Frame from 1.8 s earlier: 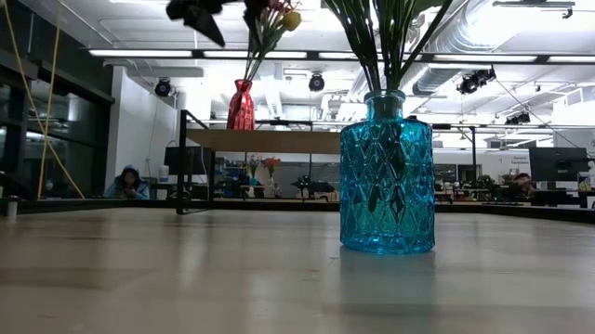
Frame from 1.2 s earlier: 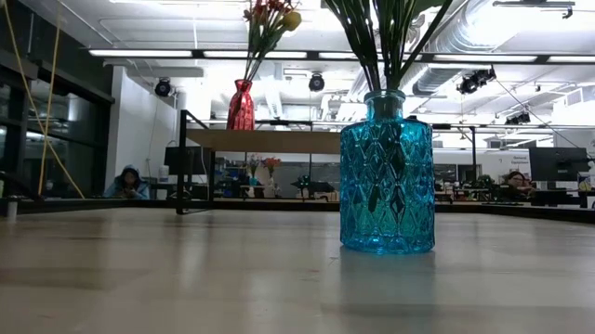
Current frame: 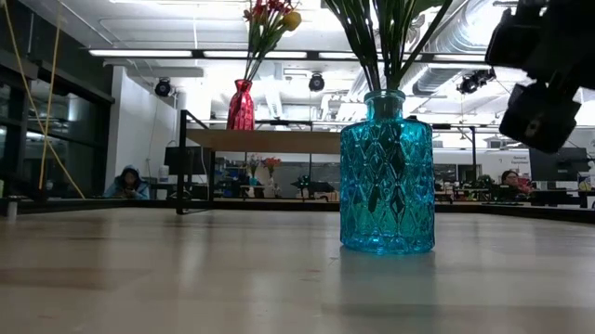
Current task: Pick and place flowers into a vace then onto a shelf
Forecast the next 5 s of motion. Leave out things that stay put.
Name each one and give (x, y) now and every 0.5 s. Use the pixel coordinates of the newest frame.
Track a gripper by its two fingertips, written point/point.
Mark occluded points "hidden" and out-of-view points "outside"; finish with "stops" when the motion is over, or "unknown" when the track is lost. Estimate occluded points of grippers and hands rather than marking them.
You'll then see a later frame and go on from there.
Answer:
robot's right gripper: (526, 69)/(509, 108) (509, 83)/(494, 119) (478, 93)/(470, 124) (461, 86)/(449, 117) (452, 101)/(433, 134) (424, 108)/(398, 133) (435, 88)/(399, 121) (396, 86)/(359, 117) (383, 97)/(358, 130) (384, 108)/(360, 136) (378, 84)/(352, 114)

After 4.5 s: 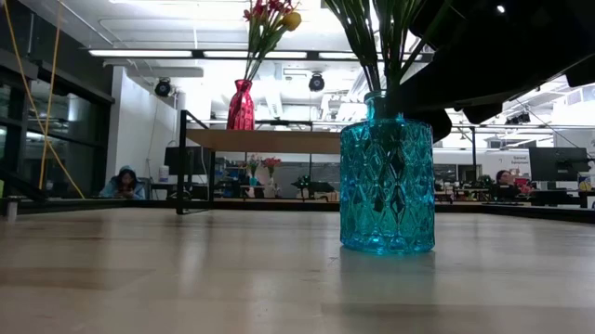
blue glass vase with flowers: (387, 174) (387, 174) (387, 174) (387, 174) (388, 174) (389, 174) (389, 174) (389, 175) (390, 175) (391, 174) (400, 165)
robot's right gripper: (384, 108)/(360, 136) (378, 84)/(352, 114) (369, 87)/(348, 114) (380, 115)/(358, 137) (386, 113)/(360, 137) (380, 104)/(354, 133) (381, 95)/(353, 129) (368, 97)/(343, 131) (360, 116)/(332, 149) (355, 96)/(328, 138) (352, 101)/(331, 133)

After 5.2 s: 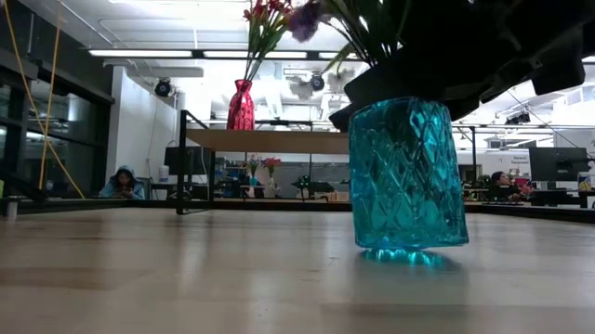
blue glass vase with flowers: (405, 160) (404, 148) (379, 76) (366, 72) (356, 86) (347, 99) (347, 108) stops
robot's right gripper: (348, 99)/(332, 126) (345, 89)/(335, 104) (338, 31)/(335, 44) (355, 31)/(358, 38) (332, 48)/(335, 52) (325, 85)/(329, 87) (326, 85)/(329, 87) (327, 87)/(331, 91) (328, 91)/(332, 95) (332, 93)/(337, 98) (332, 91)/(337, 96)

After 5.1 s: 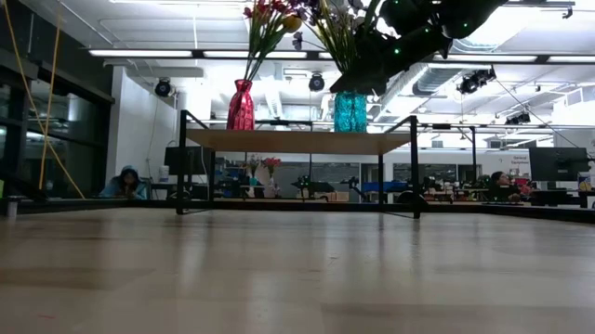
robot's right gripper: (332, 90)/(337, 95) (339, 73)/(344, 78) (348, 59)/(353, 65) (348, 58)/(353, 64) (355, 54)/(359, 59) (359, 42)/(362, 48) (364, 52)/(367, 57) (370, 61)/(373, 65) (377, 68)/(380, 72) (391, 82)/(394, 82) (401, 89)/(405, 89)

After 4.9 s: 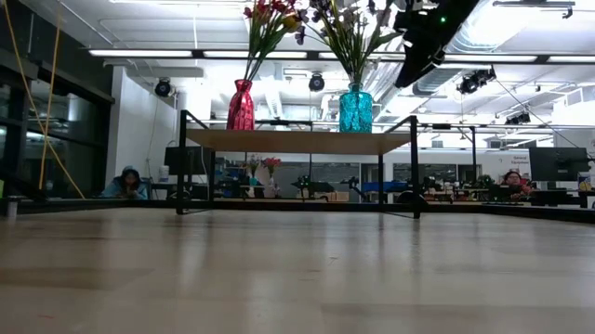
robot's right gripper: (396, 86)/(401, 86) (422, 99)/(425, 100) (466, 109)/(465, 111) (508, 131)/(508, 139) (447, 54)/(451, 80) outside/(435, 12) outside outside outside outside outside

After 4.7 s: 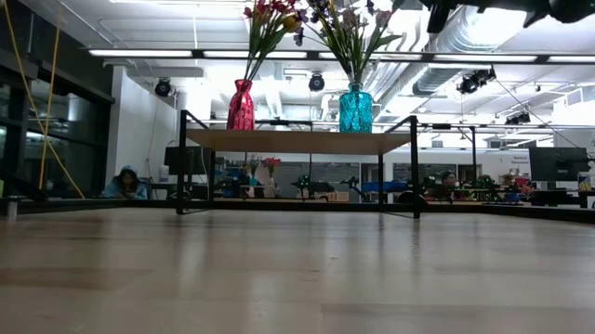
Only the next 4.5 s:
robot's left gripper: outside outside outside outside outside outside outside outside (166, 6)/outside (218, 80)/(251, 37)

